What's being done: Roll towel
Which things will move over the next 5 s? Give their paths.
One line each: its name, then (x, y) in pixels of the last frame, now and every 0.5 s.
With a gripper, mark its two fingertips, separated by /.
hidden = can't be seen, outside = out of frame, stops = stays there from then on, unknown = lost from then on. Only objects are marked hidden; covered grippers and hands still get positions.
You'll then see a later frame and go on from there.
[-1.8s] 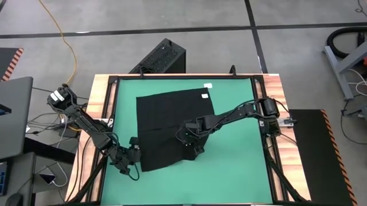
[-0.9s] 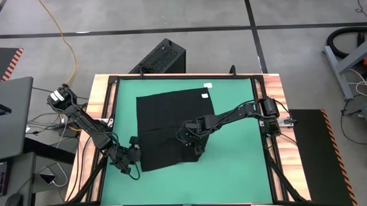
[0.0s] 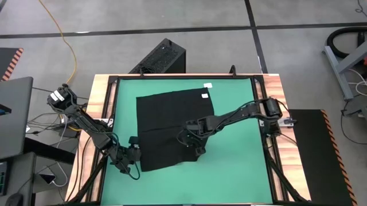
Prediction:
black towel: (173, 127) (174, 127) (174, 127) (175, 128) (177, 130) (179, 131) stops
robot's left gripper: (143, 158)/(142, 161) (142, 157)/(141, 160) (150, 159)/(150, 160) stops
robot's right gripper: (188, 143)/(188, 143) (191, 140)/(191, 139) (190, 141)/(190, 140) (191, 141)/(190, 140) (197, 144)/(197, 143) (196, 144)/(196, 143) (199, 142)/(198, 139) (198, 147)/(197, 142) (198, 151)/(194, 143) (197, 154)/(193, 146) (197, 152)/(196, 149)

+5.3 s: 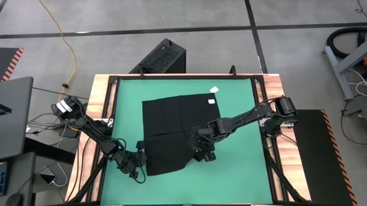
robot's left gripper: (148, 161)/(148, 161) (147, 161)/(147, 161) (141, 162)/(141, 162) (144, 168)/(143, 169) (140, 174)/(137, 179) (143, 171)/(139, 177) (140, 171)/(139, 171) (139, 163)/(139, 163) (139, 164)/(139, 164) (144, 147)/(144, 147) (145, 126)/(145, 126)
robot's right gripper: (197, 151)/(196, 151) (204, 151)/(204, 151) (207, 149)/(207, 149) (208, 153)/(208, 153) (208, 154)/(208, 154) (206, 155)/(206, 154) (206, 155)/(206, 155) (207, 163)/(207, 163) (212, 157)/(212, 157) (208, 137)/(208, 137) (206, 117)/(206, 117)

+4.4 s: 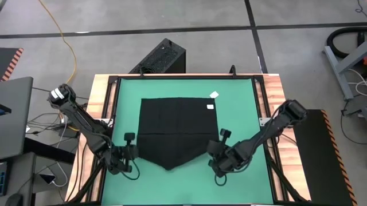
black towel: (178, 130) (178, 126) (178, 121) (178, 116) stops
robot's left gripper: (144, 153)/(144, 153) (145, 128)/(145, 128) (144, 116)/(144, 116) (142, 107)/(142, 107) (143, 106)/(143, 106) (145, 102)/(145, 104) (144, 100)/(146, 105) (161, 119)/(161, 126) (166, 125)/(167, 130) (168, 129)/(168, 135) (167, 129)/(167, 135)
robot's right gripper: (208, 142)/(208, 142) (206, 120)/(206, 120) (208, 109)/(208, 109) (210, 100)/(211, 100) (210, 99)/(210, 99) (210, 95)/(211, 94) (211, 95)/(215, 93) (200, 110)/(204, 105) (214, 121)/(220, 118) (212, 125)/(221, 122) (210, 128)/(219, 126)

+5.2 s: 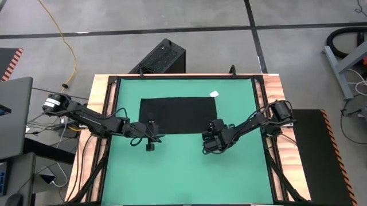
black towel: (178, 116) (177, 116) (172, 116) (167, 116) (164, 116) (162, 117) stops
robot's left gripper: (165, 129)/(165, 135) (164, 129)/(165, 134) (161, 127)/(162, 132) (155, 129)/(156, 134) (149, 129)/(150, 134) (147, 129)/(148, 134) (147, 129)/(149, 133) (147, 129)/(149, 133) (148, 129)/(149, 133) (153, 130)/(154, 135) (149, 136)/(150, 139)
robot's right gripper: (211, 129)/(218, 127) (211, 127)/(211, 127) (188, 115)/(188, 114) (171, 114)/(171, 113) (165, 116)/(165, 116) (162, 117)/(162, 117) (159, 115)/(160, 115) (160, 118)/(160, 117) (158, 119)/(161, 113) (167, 118)/(171, 110) (171, 121)/(175, 113)

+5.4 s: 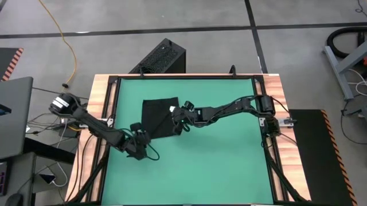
robot's left gripper: (150, 138)/(150, 140) (147, 132)/(148, 133) (146, 133)/(146, 133) (146, 137)/(146, 142) (145, 134)/(146, 141) (146, 134)/(147, 139) (146, 134)/(146, 138) (145, 133)/(146, 137) (146, 134)/(146, 134) (144, 125)/(144, 125) (144, 123)/(144, 123)
robot's right gripper: (171, 120)/(175, 112) (171, 122)/(175, 114) (172, 126)/(175, 117) (174, 126)/(177, 118) (175, 127)/(179, 119) (175, 127)/(178, 119) (175, 127)/(179, 119) (175, 127)/(179, 119) (175, 128)/(179, 120) (175, 128)/(179, 120) (172, 132)/(175, 123)

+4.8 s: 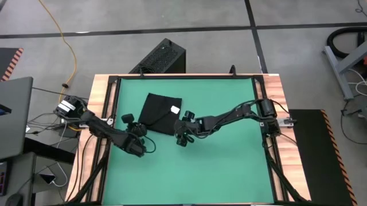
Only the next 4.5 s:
robot's left gripper: (141, 122)/(141, 122) (143, 122)/(143, 122) (143, 121)/(143, 121) (143, 120)/(143, 120) (143, 118)/(143, 118) (139, 117)/(139, 117) (137, 117)/(138, 119) (137, 112)/(139, 114) (157, 117)/(157, 120) (160, 114)/(160, 120)
robot's right gripper: (175, 131)/(178, 123) (172, 131)/(174, 123) (171, 131)/(172, 127) (171, 130)/(172, 129) (173, 131)/(173, 130) stops

